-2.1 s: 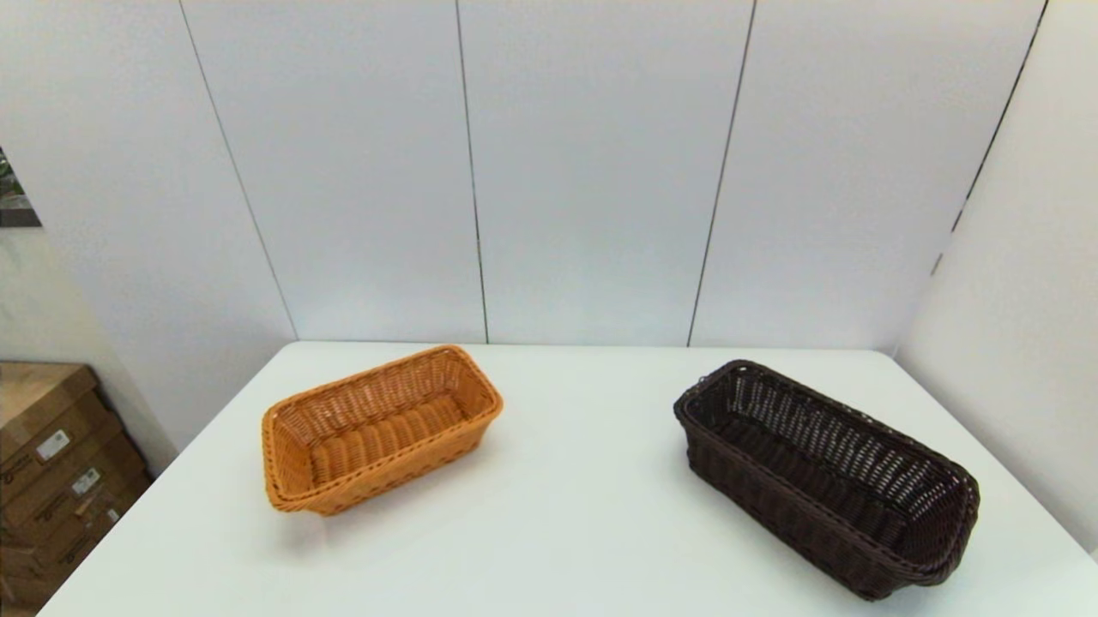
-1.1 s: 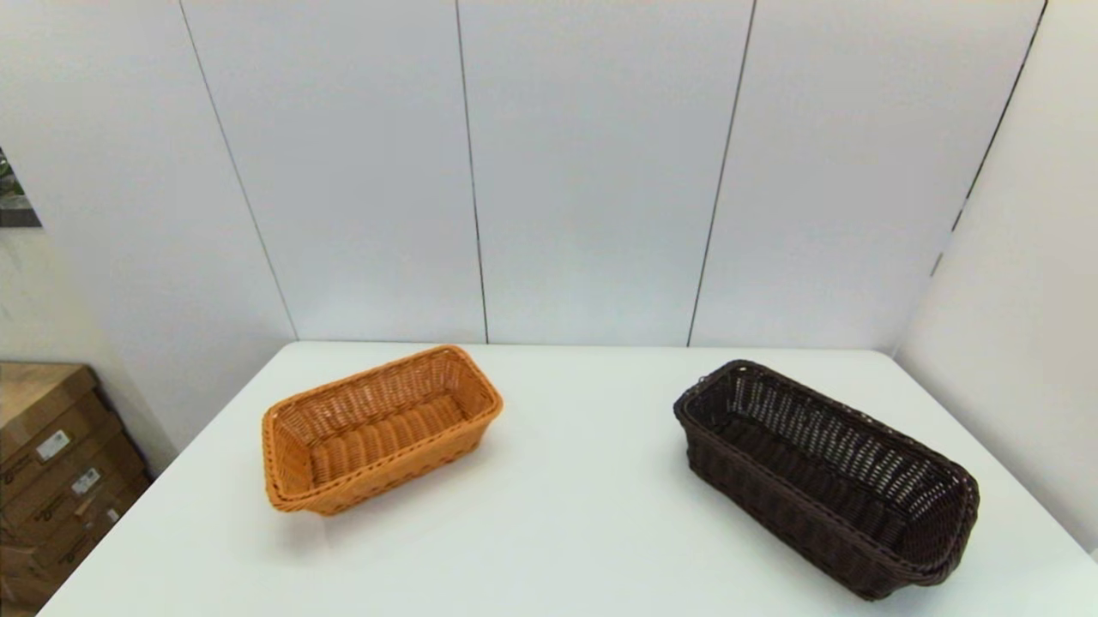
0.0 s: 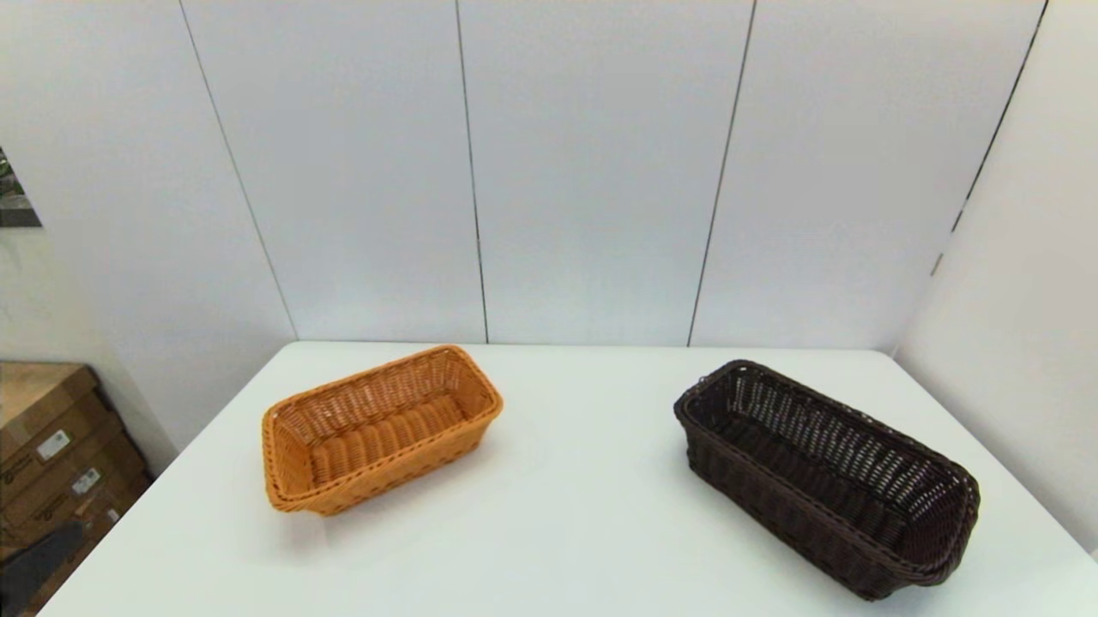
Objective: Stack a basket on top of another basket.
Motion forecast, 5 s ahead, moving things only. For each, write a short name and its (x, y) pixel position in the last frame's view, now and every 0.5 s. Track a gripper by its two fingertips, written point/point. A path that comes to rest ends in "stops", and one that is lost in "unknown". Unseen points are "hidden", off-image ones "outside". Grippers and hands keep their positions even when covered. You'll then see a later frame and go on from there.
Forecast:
robot's left gripper: outside/(75, 518) (31, 493)/(148, 442) (113, 466)/(203, 392) (145, 476)/(234, 401) (162, 482)/(255, 420) (192, 490)/(279, 435) (215, 498)/(296, 446) (233, 514)/(311, 462) (244, 505)/(319, 456) (262, 494)/(331, 443) (259, 499)/(330, 447)

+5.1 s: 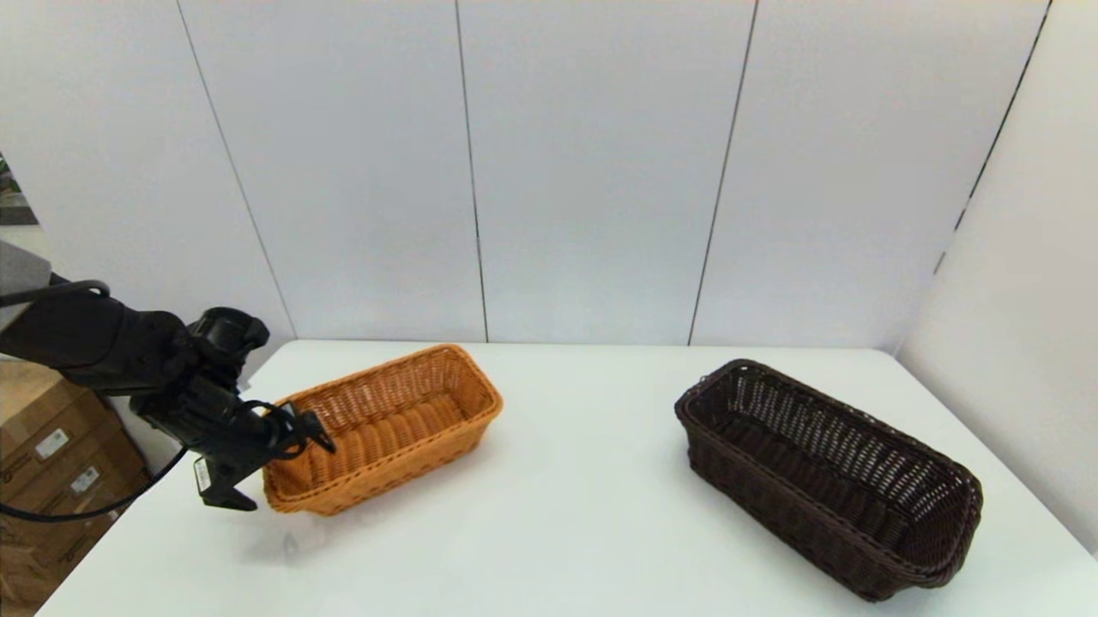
orange wicker basket: (381, 430) (381, 430) (381, 429) (385, 428) (392, 427) (399, 428) (423, 432) (471, 442) (506, 453) (526, 463) (534, 469)
robot's left gripper: (258, 500)/(330, 449) (242, 503)/(316, 453) (267, 490)/(299, 468) (281, 483)/(289, 477) (294, 469)/(301, 462) (296, 463)/(301, 456) (299, 487)/(305, 481) (351, 479)/(357, 473) (389, 468)/(395, 463) (417, 474)/(424, 470) (422, 478)/(429, 474)

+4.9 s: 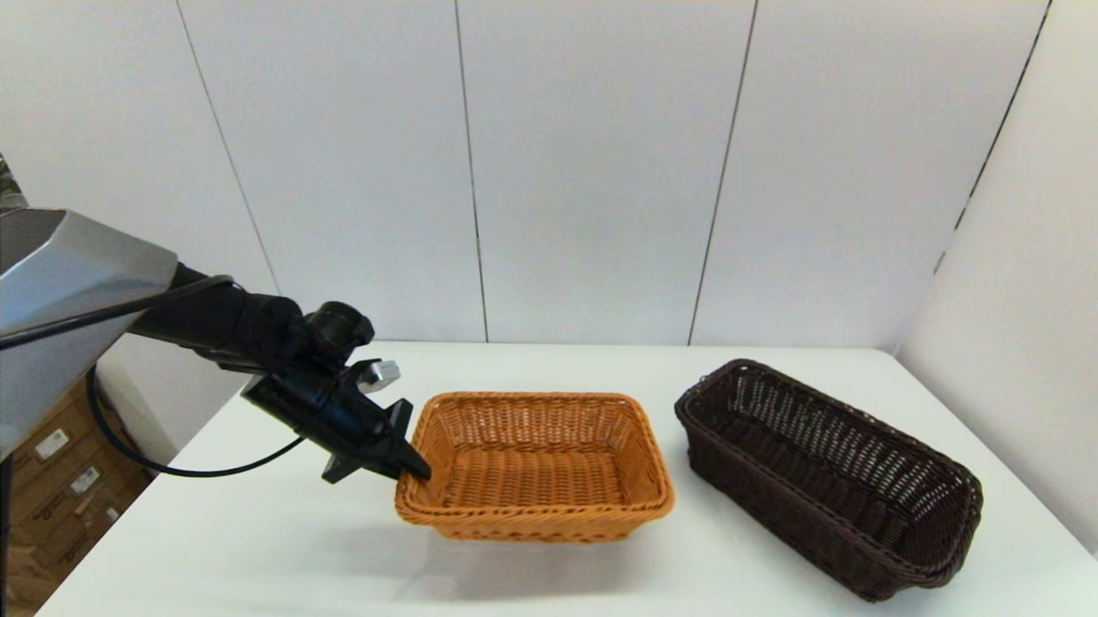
robot's left gripper: (422, 477)/(429, 473) (421, 479)/(428, 476) (421, 478)/(431, 473) (406, 487)/(446, 466) (396, 479)/(449, 454) (372, 420)/(431, 402) (291, 379)/(359, 373) (148, 407)/(222, 428) (16, 526)/(99, 583) (9, 615)/outside outside

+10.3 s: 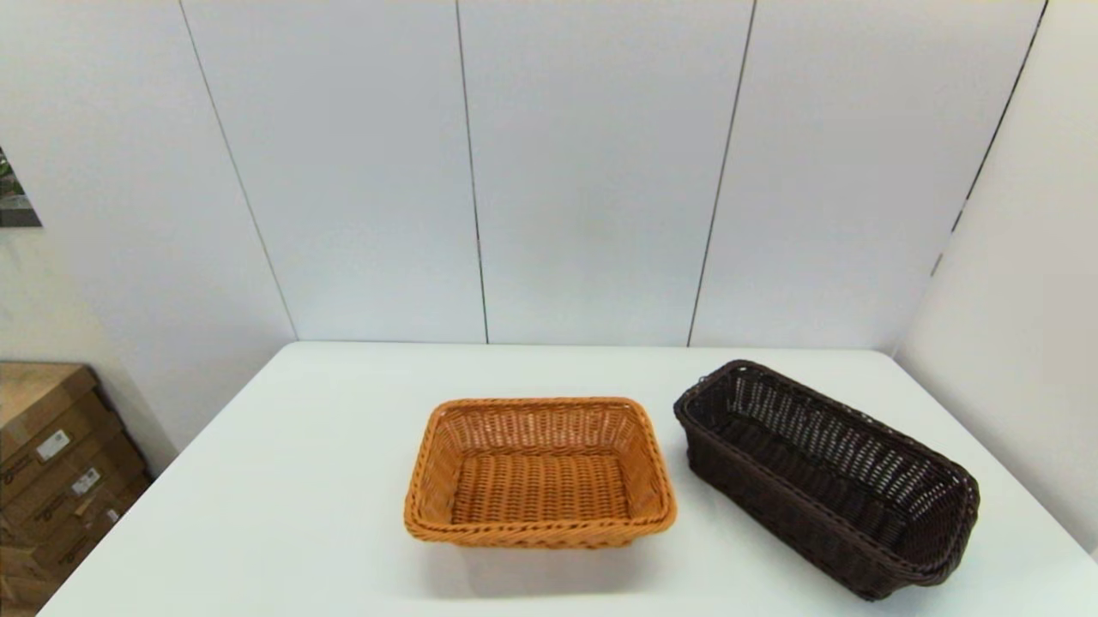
robot's right gripper: outside outside outside outside outside outside (1093, 588)/outside (1013, 555)/outside (941, 525)/(1083, 560) (898, 518)/(1031, 556) (872, 526)/(999, 574)

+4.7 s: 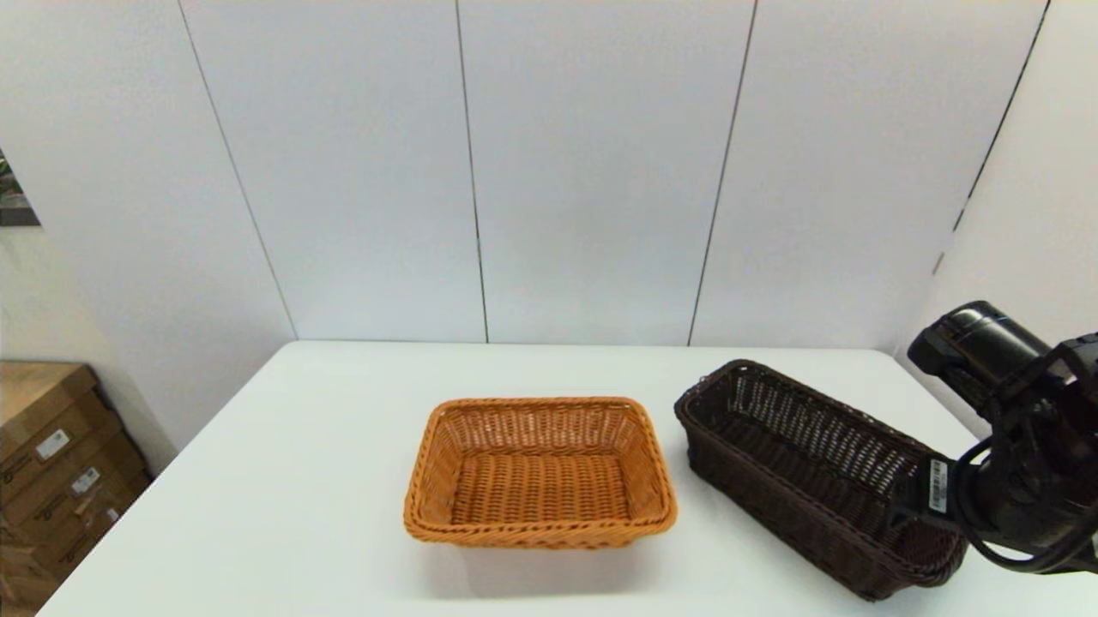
dark brown wicker basket: (825, 478) (825, 478) (824, 480) (823, 482) (823, 482) (823, 482) (823, 482) (822, 481) (814, 475) (805, 468) (797, 450)
robot's right gripper: (885, 523)/(1016, 566) (869, 532)/(994, 584) (869, 551)/(989, 607) (852, 537)/(963, 599) (847, 524)/(952, 587) (848, 519)/(950, 582) (855, 510)/(954, 574) (868, 512)/(946, 565) (902, 534)/(913, 542) (900, 532)/(912, 541) (885, 501)/(894, 511)

